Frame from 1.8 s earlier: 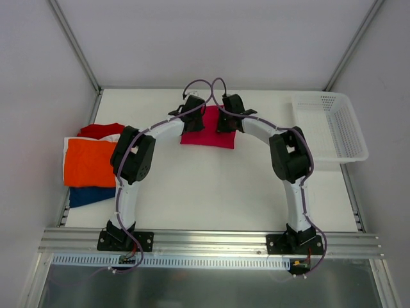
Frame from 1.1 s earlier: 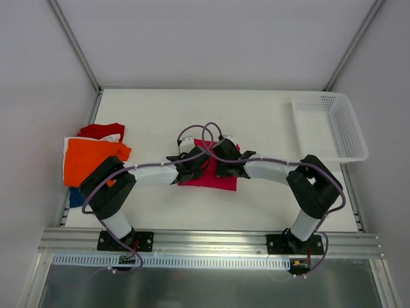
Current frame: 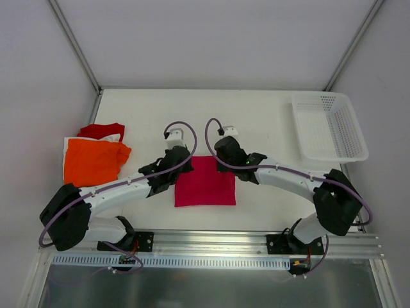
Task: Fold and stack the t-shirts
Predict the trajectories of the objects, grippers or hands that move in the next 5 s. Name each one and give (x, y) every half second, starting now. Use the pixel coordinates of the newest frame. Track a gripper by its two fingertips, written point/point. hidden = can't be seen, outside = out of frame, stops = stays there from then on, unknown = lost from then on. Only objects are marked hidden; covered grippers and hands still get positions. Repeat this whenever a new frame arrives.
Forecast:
robot's left gripper: (189, 158)/(190, 158) (195, 162)/(195, 162) (193, 159)/(193, 159) (189, 158)/(190, 157) (168, 137)/(191, 133) (163, 187)/(182, 183) (167, 190)/(184, 185) (176, 184)/(190, 180) (173, 186)/(188, 181) (180, 180)/(194, 176) (182, 180)/(195, 176)
robot's right gripper: (218, 163)/(218, 163) (213, 165)/(213, 165) (224, 162)/(224, 162) (231, 159)/(231, 159) (236, 142)/(255, 142) (228, 183)/(246, 185) (223, 179)/(239, 182) (223, 177)/(239, 180) (223, 178)/(239, 181) (218, 173)/(233, 176) (211, 170)/(225, 173)

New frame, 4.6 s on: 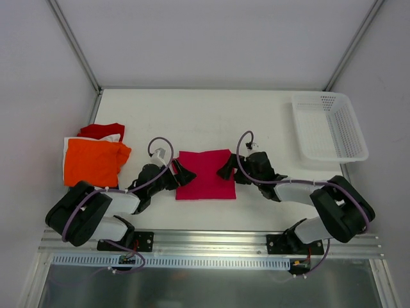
folded magenta t-shirt: (205, 175) (206, 175) (207, 175) (208, 177) (194, 173) (175, 167) (156, 162) (137, 159) (117, 158) (100, 157) (98, 158)
robot's left gripper: (181, 180)/(195, 176) (183, 180)/(194, 176) (191, 178)/(197, 176) (197, 178)/(198, 177) (185, 174)/(187, 174) (165, 173)/(167, 173) (144, 157)/(145, 156) (113, 147)/(115, 146) (97, 148)/(98, 147) (75, 153)/(76, 151) (73, 161)/(74, 159)
robot's right gripper: (217, 172)/(232, 175) (211, 170)/(224, 173) (210, 173)/(224, 176) (215, 178)/(231, 181) (224, 181)/(242, 182) (230, 181)/(248, 183) (231, 182)/(249, 183) (230, 185)/(247, 185) stops

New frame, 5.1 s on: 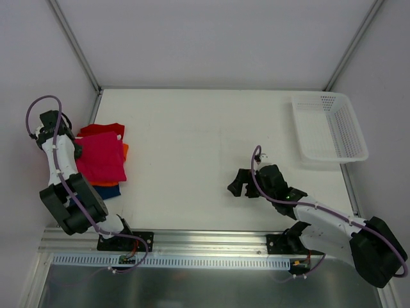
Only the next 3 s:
folded magenta t-shirt: (97, 158) (94, 161) (92, 163) stops
robot's left gripper: (74, 162)/(75, 161) (64, 167)/(79, 149) (60, 125)/(61, 124) (88, 147)/(88, 146) (94, 157)/(94, 156) (70, 123)/(71, 123) (160, 153)/(161, 153)
robot's right gripper: (228, 187)/(245, 186) (228, 190)/(246, 190) (223, 187)/(239, 187) (223, 190)/(240, 190) (225, 191)/(242, 191) (239, 174)/(259, 173) (245, 179)/(266, 178)

